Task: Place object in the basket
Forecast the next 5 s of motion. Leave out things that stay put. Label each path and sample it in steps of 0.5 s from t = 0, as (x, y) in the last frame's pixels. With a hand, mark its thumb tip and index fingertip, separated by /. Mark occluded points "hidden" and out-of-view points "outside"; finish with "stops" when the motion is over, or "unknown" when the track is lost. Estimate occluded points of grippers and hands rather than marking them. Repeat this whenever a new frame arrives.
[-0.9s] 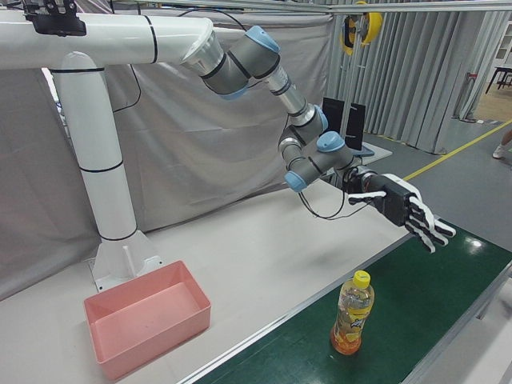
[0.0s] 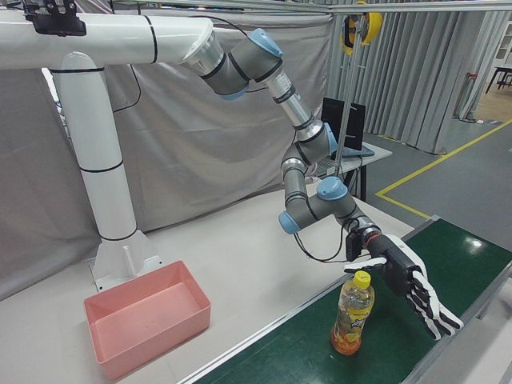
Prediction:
yellow-capped iced tea bottle: (352, 314) (352, 314) (352, 312) (352, 310) (353, 307) (341, 302) (303, 290) (252, 287) (197, 287) (151, 287) (164, 285)
five-fingered robot hand: (346, 269)/(462, 325) (339, 271)/(447, 324) (336, 278)/(427, 323) (335, 291)/(397, 323) (335, 305)/(368, 323) (323, 309)/(336, 319) (284, 293)/(296, 307) (238, 284)/(244, 305) (190, 279)/(187, 307) (148, 272)/(136, 308) (142, 258)/(127, 305)

